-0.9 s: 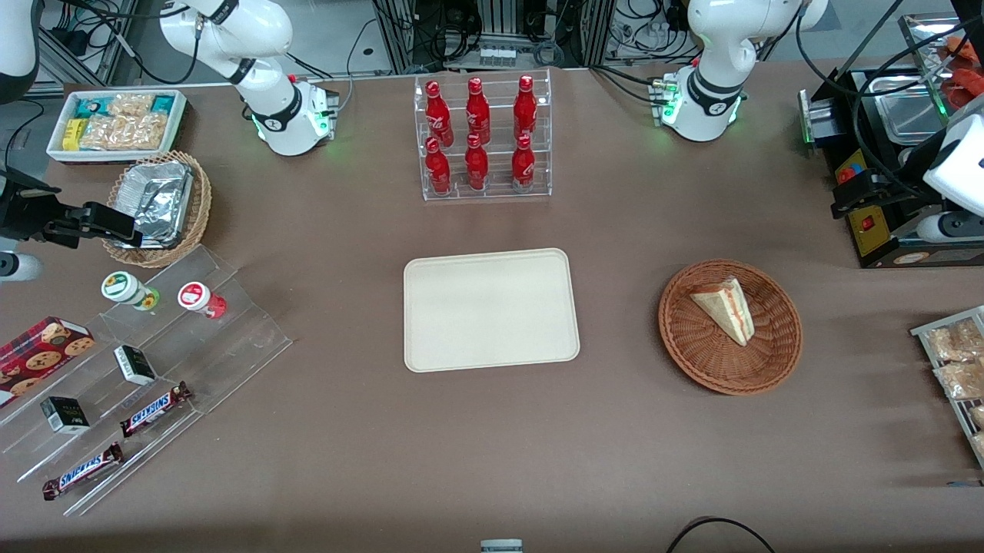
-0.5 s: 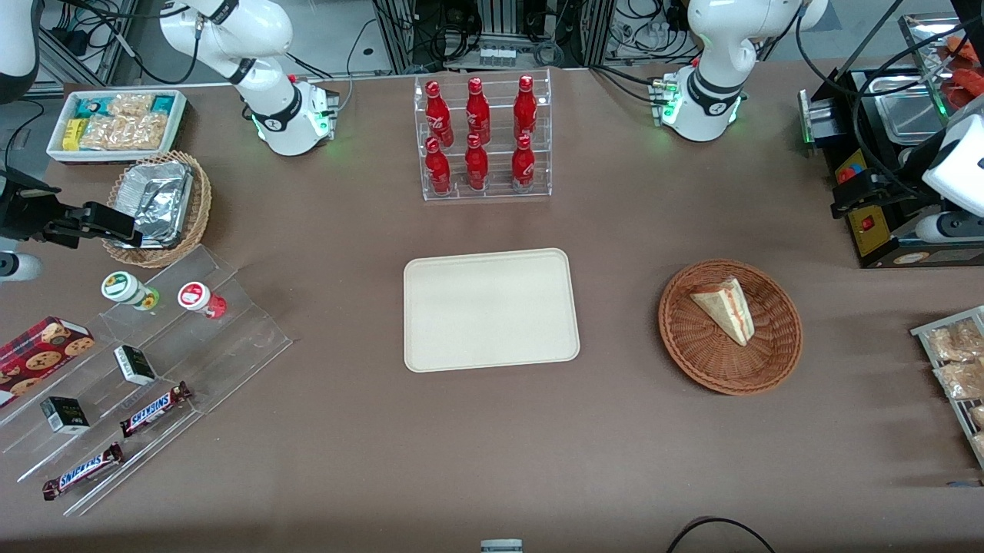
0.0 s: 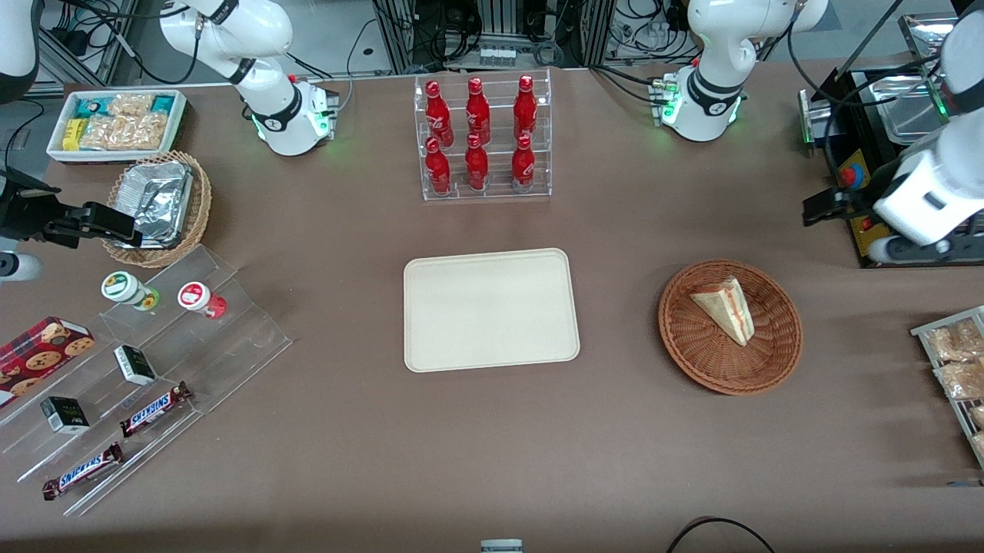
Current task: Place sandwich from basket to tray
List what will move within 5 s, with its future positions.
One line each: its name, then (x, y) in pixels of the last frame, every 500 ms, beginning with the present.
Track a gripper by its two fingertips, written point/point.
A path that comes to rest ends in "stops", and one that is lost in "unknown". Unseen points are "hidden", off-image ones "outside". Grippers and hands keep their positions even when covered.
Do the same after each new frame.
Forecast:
triangular wrapped sandwich: (726, 309) (726, 309) (726, 309) (726, 309) (726, 309) (726, 309) (726, 309) (726, 309) (728, 309) (698, 300) (636, 291)
gripper: (808, 220)/(869, 218) (770, 243)/(825, 243) (729, 275)/(778, 268) (726, 289)/(767, 273) (723, 297)/(758, 273) (718, 303)/(749, 278) (709, 310)/(740, 285) (713, 307)/(735, 289) (721, 300)/(727, 295) (702, 284)/(708, 280) (632, 265)/(639, 263)

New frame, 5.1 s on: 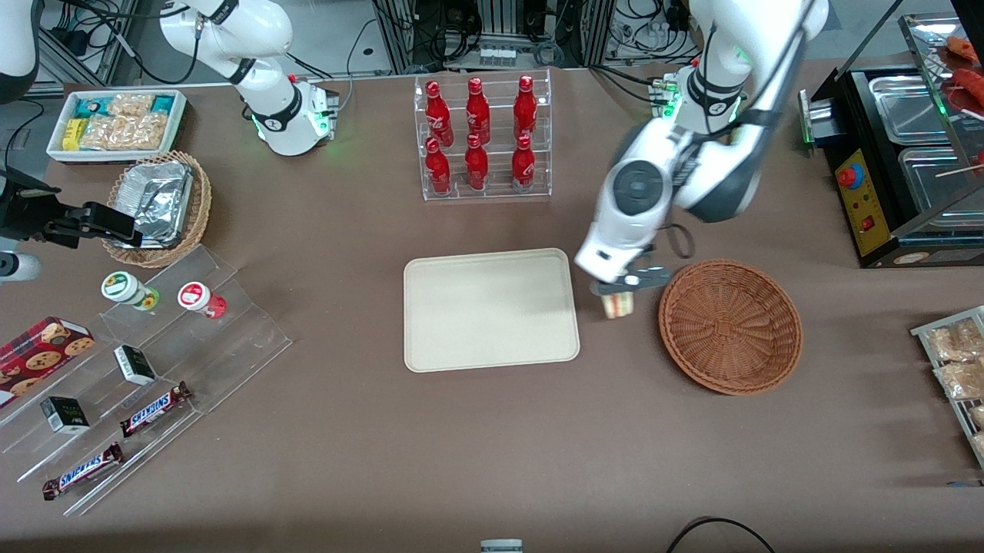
triangular wrapped sandwich: (617, 289) (531, 293) (501, 303) (494, 309) stops
gripper: (606, 263)/(613, 262) (522, 267)/(529, 267) (494, 287)/(501, 286) (491, 293)/(497, 292) (487, 293)/(493, 292) (473, 296)/(503, 291) (467, 276)/(512, 270) (523, 275)/(573, 274) (627, 271)/(680, 279) (721, 239)/(777, 249) (777, 207)/(836, 213)

